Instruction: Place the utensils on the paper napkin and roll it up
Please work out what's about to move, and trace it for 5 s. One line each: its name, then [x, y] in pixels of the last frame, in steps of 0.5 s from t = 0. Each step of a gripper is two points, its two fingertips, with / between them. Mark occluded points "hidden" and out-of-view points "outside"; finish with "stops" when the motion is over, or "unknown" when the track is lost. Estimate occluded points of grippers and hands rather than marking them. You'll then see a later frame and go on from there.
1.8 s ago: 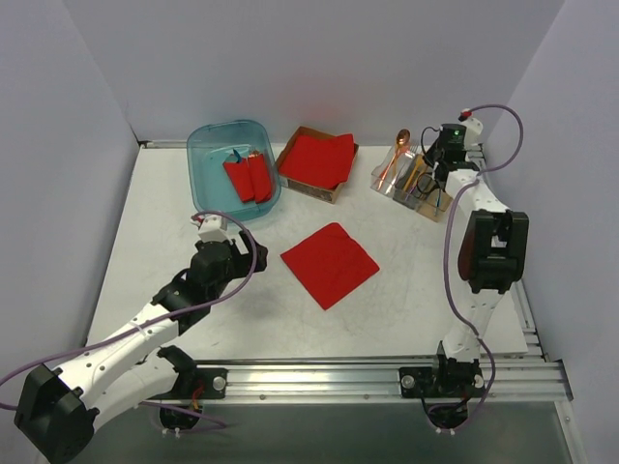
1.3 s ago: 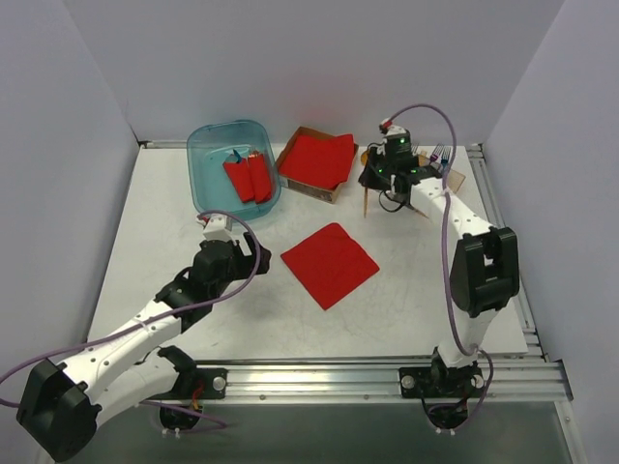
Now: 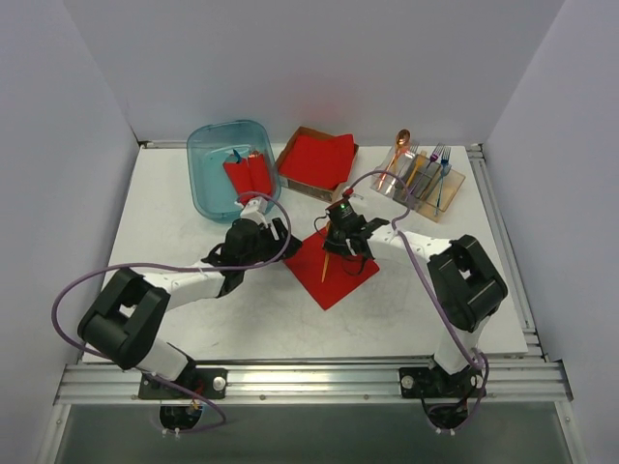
robot's left gripper: [284, 245]/[301, 243] [297, 256]/[303, 255] [298, 255]/[303, 254] [298, 256]/[303, 255] [295, 259]/[300, 258] [294, 258]/[300, 257] [293, 253]/[299, 252] [293, 249]/[299, 248] [277, 243]/[301, 241] [266, 247]/[288, 243] [266, 245]/[288, 240]
robot's right gripper: [324, 247]/[328, 248] [325, 250]/[329, 251] [324, 252]/[332, 254] [329, 253]/[334, 254] [332, 249]/[336, 250] [332, 248]/[341, 250] [407, 188]/[412, 191] [432, 194]/[436, 197] [442, 182]/[449, 187] [439, 178]/[448, 185] [439, 183]/[444, 187]

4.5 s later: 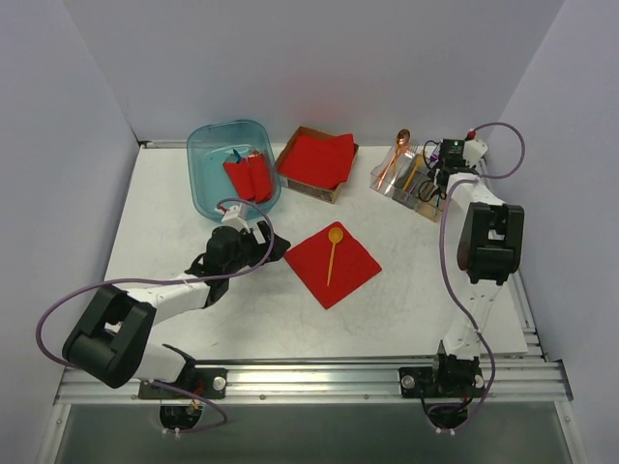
blue-grey plastic knife: [429, 184] [429, 184] [429, 184] [429, 184] [432, 182] [438, 177] [434, 173] [392, 202] [352, 244] [333, 252] [335, 255]
robot's left gripper: [267, 247]/[289, 243] [266, 245]/[288, 240] [266, 245]/[288, 241] [267, 244]/[289, 240] [268, 243]/[290, 239] [270, 244]/[292, 241] [275, 244]/[298, 242] [280, 246]/[303, 245] [287, 252]/[310, 252] [291, 251]/[312, 250] [303, 252]/[320, 252]
robot's right gripper: [439, 177]/[448, 184] [439, 183]/[444, 187] [440, 184]/[444, 187] [440, 185]/[445, 189] [444, 182]/[446, 184] [447, 181]/[449, 183] [452, 154]/[455, 156] [381, 190]/[384, 191] [348, 235]/[351, 236] [333, 242]/[336, 243] [334, 247]/[337, 248]

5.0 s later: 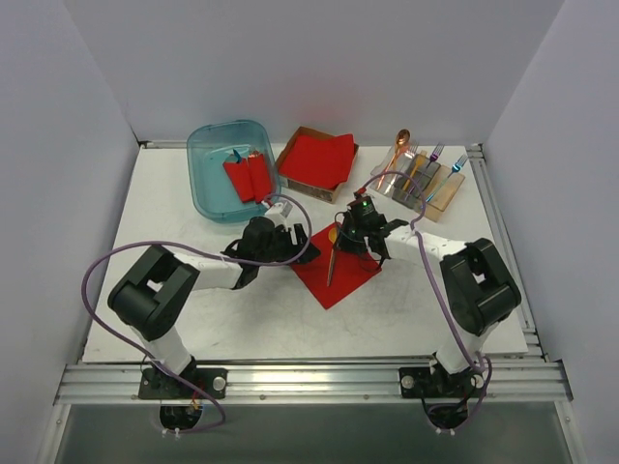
robot's right gripper: [334, 247]/[337, 248] [335, 249]/[338, 250] [335, 250]/[338, 250] [336, 251]/[343, 253] [359, 220]/[372, 225] [422, 170]/[430, 176] [417, 172]/[423, 175] [414, 171]/[420, 175] [412, 173]/[416, 175] [416, 165]/[419, 167] [398, 156]/[402, 158]

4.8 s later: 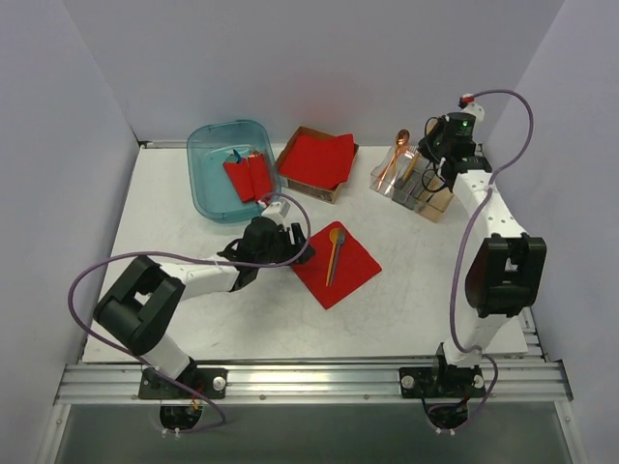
orange plastic fork: [419, 153] [369, 209] [332, 249] [322, 259] [323, 256] [329, 254] stops
robot's left gripper: [298, 251]/[315, 251] [292, 247]/[310, 247] [289, 248]/[307, 248] [290, 252]/[307, 251] [291, 255]/[308, 254] [292, 256]/[309, 256] [293, 256]/[309, 256] [293, 256]/[309, 256] [293, 256]/[309, 256] [300, 255]/[315, 255] [311, 257]/[323, 257]
robot's right gripper: [420, 144]/[424, 146] [351, 209]/[356, 210] [321, 243]/[326, 243] [320, 251]/[325, 252] [322, 250]/[326, 250] [327, 248]/[331, 249] [328, 247]/[332, 247] [328, 249]/[332, 250] [328, 248]/[335, 249] [346, 242]/[350, 243] [371, 259]/[374, 260]

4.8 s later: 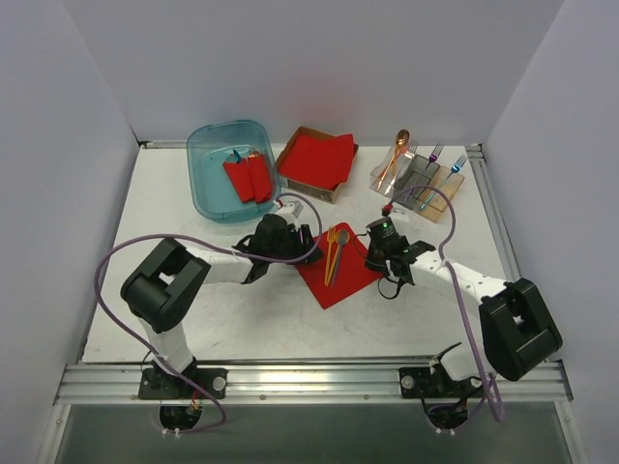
red paper napkin: [336, 265] [333, 267] [330, 271] [323, 285] [323, 285] [323, 284] stops
orange plastic spoon: [336, 257] [334, 260] [332, 264] [327, 276] stops
blue-grey plastic knife: [339, 258] [337, 261] [335, 265] [329, 278] stops
orange plastic fork: [330, 254] [329, 256] [327, 260] [325, 272] stops
robot's left gripper: [311, 254]/[323, 254] [310, 255]/[322, 255] [302, 253]/[315, 253] [294, 244]/[308, 244] [250, 234]/[268, 231] [220, 241]/[246, 230] [219, 244]/[243, 233] [221, 245]/[246, 234] [224, 248]/[249, 237] [230, 249]/[255, 239] [239, 247]/[263, 239]
robot's right gripper: [369, 261]/[372, 262] [369, 266]/[372, 267] [358, 283]/[361, 284] [346, 302]/[351, 303] [295, 287]/[307, 282] [272, 313]/[284, 304] [277, 315]/[288, 306] [283, 311]/[287, 308] [284, 293]/[287, 291] [300, 286]/[303, 285] [306, 279]/[309, 277]

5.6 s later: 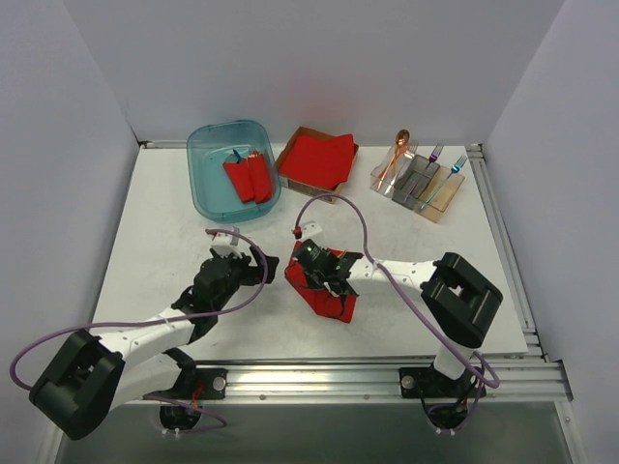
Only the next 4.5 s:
robot's left gripper: [251, 256]/[277, 258] [267, 260]/[289, 266] [282, 267]/[292, 271] [283, 274]/[299, 283] [288, 273]/[302, 287] [293, 277]/[306, 293] [298, 275]/[310, 291] [301, 278]/[313, 294] stops
robot's right gripper: [312, 276]/[315, 275] [312, 277]/[315, 275] [313, 277]/[316, 276] [314, 276]/[317, 275] [314, 276]/[317, 275] [314, 276]/[317, 275] [315, 276]/[318, 275] [316, 275]/[319, 274] [316, 267]/[323, 265] [345, 265]/[362, 267]

